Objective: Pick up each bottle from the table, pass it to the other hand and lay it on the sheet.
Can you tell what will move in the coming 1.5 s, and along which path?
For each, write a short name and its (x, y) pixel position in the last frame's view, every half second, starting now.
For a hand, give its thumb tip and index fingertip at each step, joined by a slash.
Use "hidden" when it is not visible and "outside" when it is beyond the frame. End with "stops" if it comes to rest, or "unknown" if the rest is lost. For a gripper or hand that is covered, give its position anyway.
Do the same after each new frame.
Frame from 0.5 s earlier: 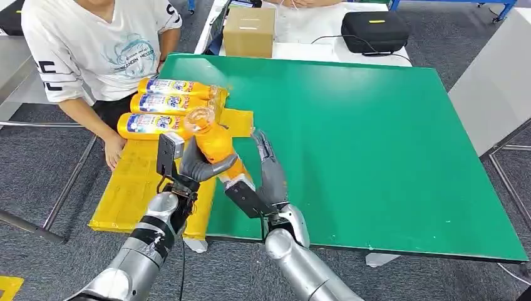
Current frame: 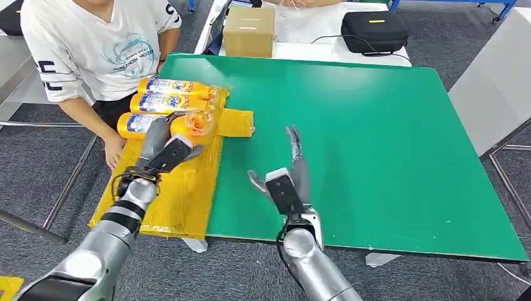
orange drink bottle: (183, 131) (157, 144) (155, 172) (159, 174)
left robot hand: (202, 148)/(184, 113) (169, 160)/(179, 128) (163, 189)/(184, 163) (168, 192)/(192, 155)

